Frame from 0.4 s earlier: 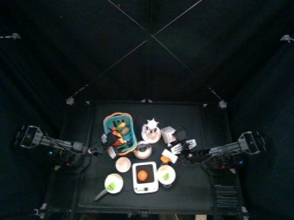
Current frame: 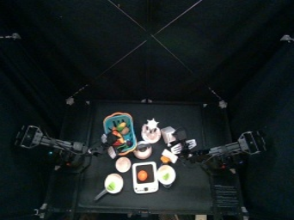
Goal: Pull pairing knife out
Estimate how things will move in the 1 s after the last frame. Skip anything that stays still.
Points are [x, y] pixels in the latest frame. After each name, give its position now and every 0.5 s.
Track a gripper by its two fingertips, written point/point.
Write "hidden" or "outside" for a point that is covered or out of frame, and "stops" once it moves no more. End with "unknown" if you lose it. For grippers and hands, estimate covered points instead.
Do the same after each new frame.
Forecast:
right gripper: [167, 147]/[167, 144] [167, 149]/[166, 145] [168, 153]/[165, 146]

